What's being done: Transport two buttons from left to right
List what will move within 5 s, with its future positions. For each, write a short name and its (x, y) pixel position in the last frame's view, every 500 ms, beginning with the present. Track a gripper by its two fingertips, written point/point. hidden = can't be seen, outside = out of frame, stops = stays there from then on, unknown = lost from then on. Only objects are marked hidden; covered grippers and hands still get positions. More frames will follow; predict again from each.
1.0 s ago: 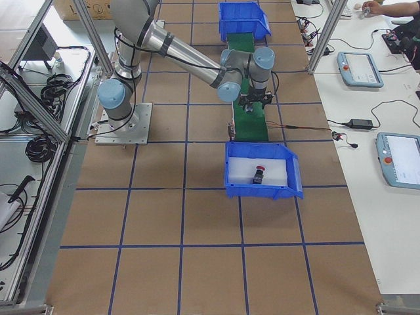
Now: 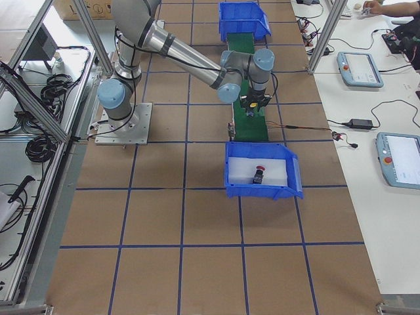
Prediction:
yellow push button: (251, 108) (252, 128) (253, 148) (252, 161) (250, 167) (247, 173) (246, 177) stops
robot gripper: (248, 108)/(259, 108) (248, 128)/(258, 128) (249, 148)/(258, 148) (248, 154)/(260, 155) (246, 146)/(263, 147) (244, 138)/(267, 140) (244, 116)/(268, 120) (246, 76)/(266, 86) (247, 65)/(261, 78) (247, 64)/(258, 78) (247, 61)/(256, 75)

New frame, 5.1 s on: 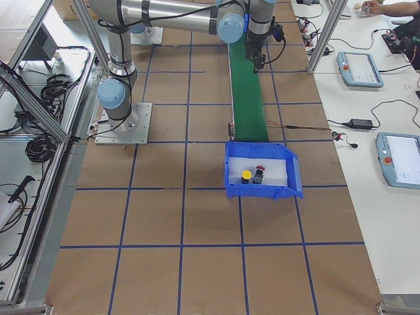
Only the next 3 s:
robot gripper: (247, 58)/(255, 73) (246, 53)/(250, 68) (245, 48)/(246, 62) stops

